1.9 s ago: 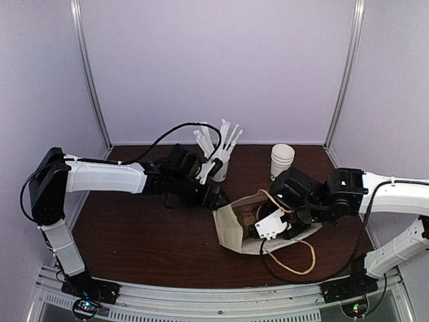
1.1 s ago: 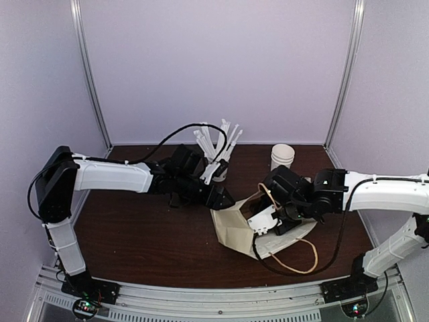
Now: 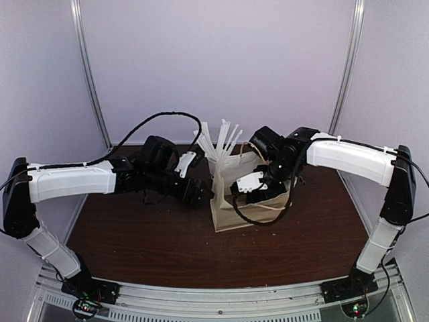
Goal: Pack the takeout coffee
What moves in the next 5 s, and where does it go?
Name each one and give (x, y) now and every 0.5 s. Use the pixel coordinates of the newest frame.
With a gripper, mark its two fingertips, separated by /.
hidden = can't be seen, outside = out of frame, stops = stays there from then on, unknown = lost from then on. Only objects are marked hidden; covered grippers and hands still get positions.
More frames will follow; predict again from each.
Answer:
paper bag with handles: (249, 193) (249, 189) (249, 188) (250, 187) (251, 184) (255, 185) (260, 192) (261, 198) (261, 199) (261, 200) (261, 203)
robot's left gripper: (199, 189)/(213, 196) (197, 187)/(211, 194) (196, 187)/(211, 193) (196, 185)/(211, 192) (193, 183)/(207, 189) (193, 187)/(207, 194) (195, 186)/(210, 193) (205, 159)/(219, 168) (240, 139)/(250, 147) (250, 154)/(253, 157) (249, 158)/(249, 158)
robot's right gripper: (264, 205)/(259, 186) (264, 203)/(261, 185) (264, 203)/(262, 186) (263, 204)/(262, 187) (261, 200)/(262, 182) (264, 203)/(267, 180) (261, 191)/(266, 168) (263, 178)/(267, 153) (289, 152)/(288, 119) (317, 154)/(319, 120) (317, 154)/(321, 123)

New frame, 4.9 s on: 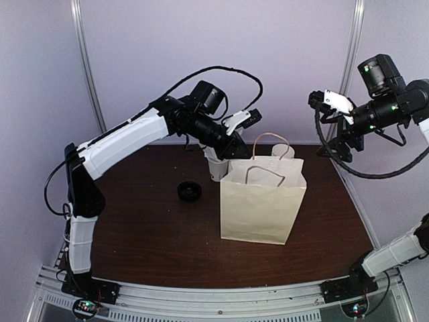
paper bag with handles: (261, 201) (262, 215) (266, 235) (267, 225) (257, 212) (250, 203) stops
coffee cup with black lid: hidden (270, 222) (271, 231) (270, 229) hidden hidden hidden hidden hidden hidden hidden
robot's left gripper: (251, 158)/(251, 158) (246, 193)/(246, 193) (251, 224)/(251, 224) (252, 216)/(252, 216) (235, 176)/(242, 188) (206, 126)/(221, 145) (178, 120)/(189, 121) (194, 126)/(201, 124) (199, 116)/(207, 114) (204, 131)/(212, 129) (206, 132)/(211, 132)
robot's right gripper: (318, 153)/(322, 122) (314, 155)/(322, 128) (315, 165)/(323, 139) (314, 166)/(322, 140) (311, 167)/(318, 142) (312, 153)/(323, 133) (323, 158)/(339, 154) (323, 164)/(339, 159) stops

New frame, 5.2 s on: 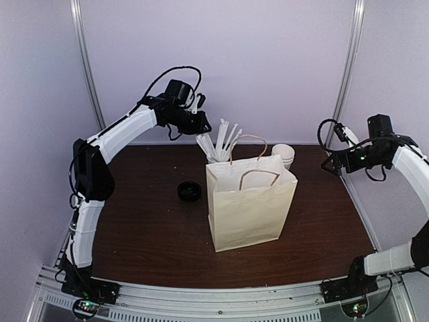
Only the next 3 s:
white wrapped straw: (212, 150) (212, 144) (198, 116) (186, 102) (175, 130) (209, 164) (224, 196)
robot's left gripper: (207, 131)/(211, 131) (211, 127)/(211, 127) (199, 95)/(199, 95) (176, 78)/(176, 78) (153, 97)/(153, 97) (198, 130)/(198, 130) (192, 127)/(207, 133)

